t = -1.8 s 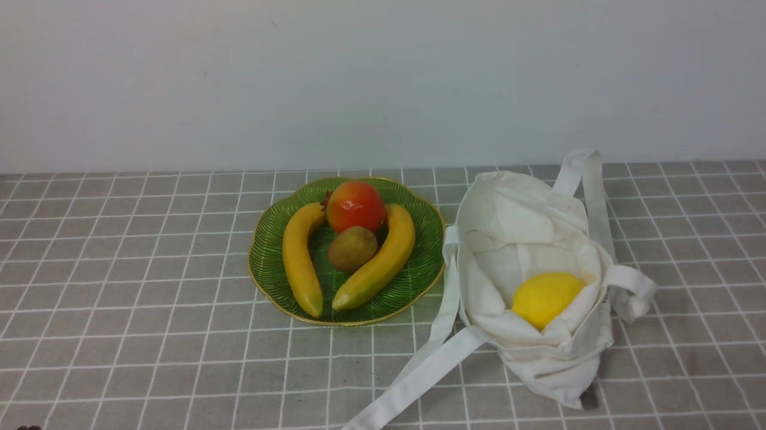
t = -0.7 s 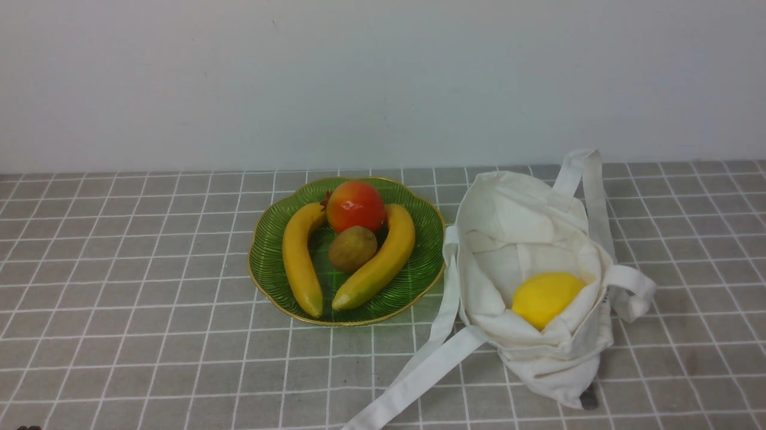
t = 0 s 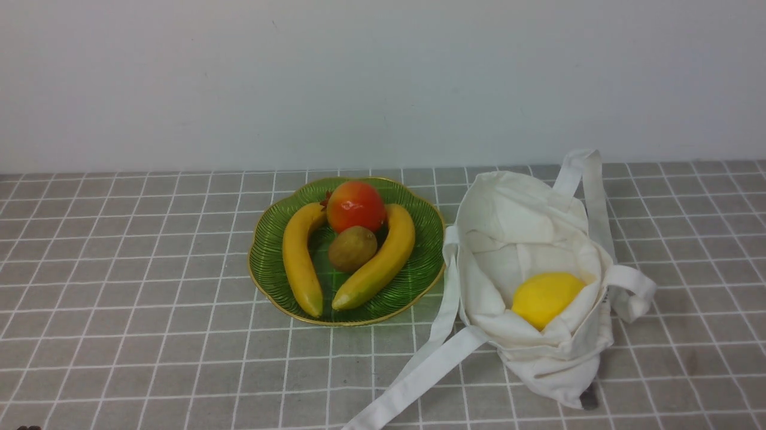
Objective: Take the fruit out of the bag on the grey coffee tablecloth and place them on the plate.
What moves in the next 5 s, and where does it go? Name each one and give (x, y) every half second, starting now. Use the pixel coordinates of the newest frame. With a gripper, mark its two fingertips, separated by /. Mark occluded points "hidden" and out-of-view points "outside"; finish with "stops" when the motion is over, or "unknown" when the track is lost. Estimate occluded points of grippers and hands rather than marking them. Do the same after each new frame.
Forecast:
yellow lemon: (548, 301) (548, 301) (548, 301) (548, 301) (549, 301) (553, 300) (546, 293) (541, 287) (546, 279) (533, 243) (407, 214)
robot's right gripper: outside outside outside (577, 260)/(578, 260) (527, 268)/(540, 266) (564, 277)/(598, 276) (529, 284)/(585, 292) (526, 276)/(577, 286) (530, 273)/(581, 282) (527, 225)/(578, 236) (364, 168)/(408, 172)

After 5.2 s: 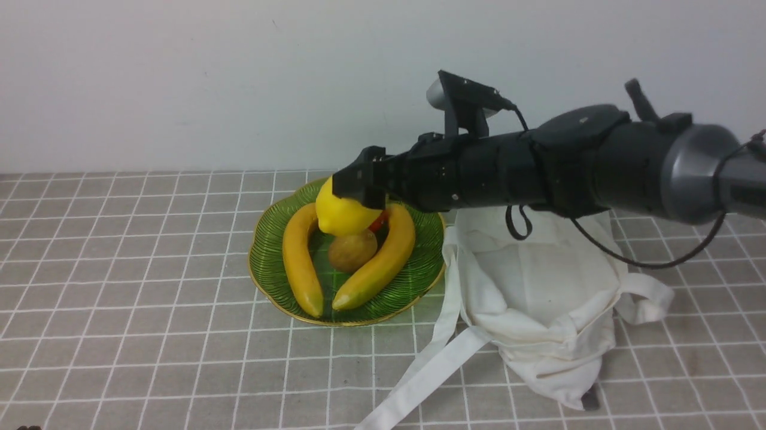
yellow lemon: (349, 205) (352, 276) (333, 288) stops
robot's right gripper: (343, 183)/(387, 186) (340, 197)/(389, 199) (408, 162)/(429, 159) (613, 190)/(613, 190) outside outside outside outside outside stops

